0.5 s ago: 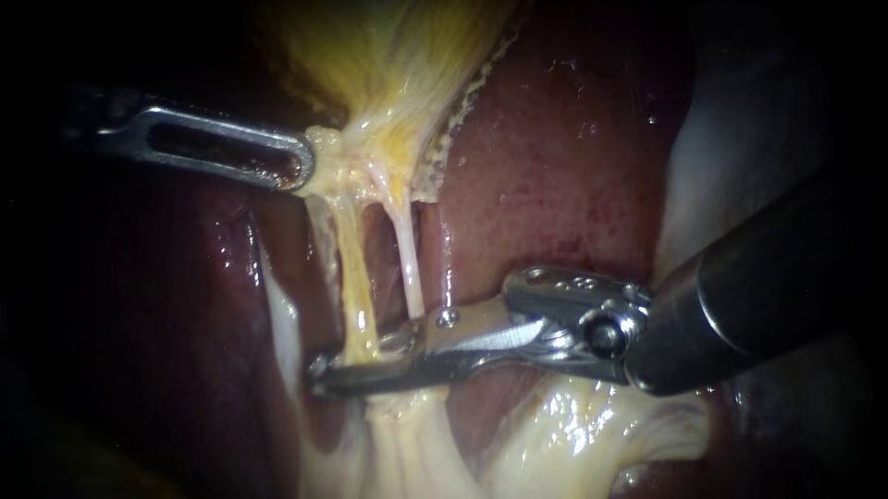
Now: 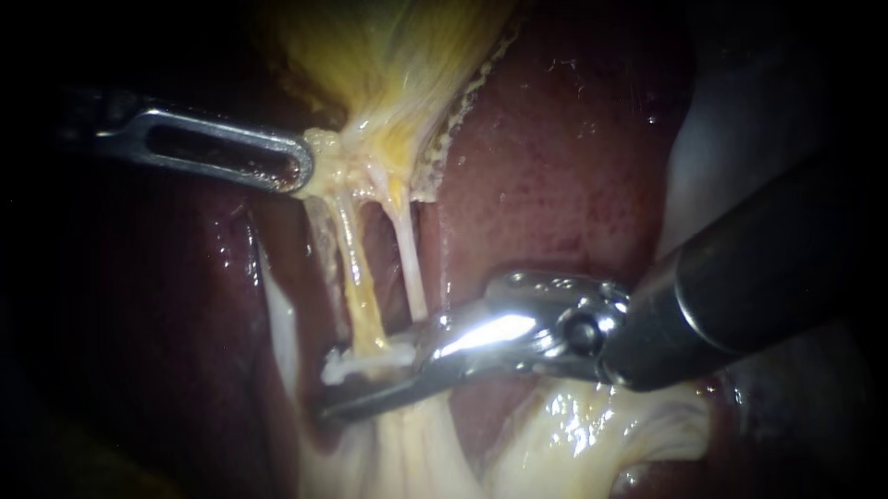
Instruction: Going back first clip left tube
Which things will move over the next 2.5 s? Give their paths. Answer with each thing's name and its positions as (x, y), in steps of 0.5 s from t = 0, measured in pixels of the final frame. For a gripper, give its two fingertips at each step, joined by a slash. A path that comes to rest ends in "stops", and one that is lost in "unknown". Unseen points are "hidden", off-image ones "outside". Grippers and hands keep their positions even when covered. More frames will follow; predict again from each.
white surgical clip: (369, 359) (375, 355) (375, 355) (376, 355) (383, 358) (387, 360)
yellow gallbladder with two tubes: (386, 122) (387, 125) (387, 125) (389, 125) (400, 128) (408, 129)
left gripper: (312, 161)/(307, 175) (312, 166)/(307, 180) (310, 168)/(305, 182) (315, 170)/(309, 184) (340, 177)/(335, 191) (358, 180)/(352, 194)
right gripper: (334, 353)/(320, 416) (364, 301)/(346, 378) (448, 267)/(443, 359) (522, 238)/(526, 338) (539, 225)/(537, 325) (540, 229)/(537, 330)

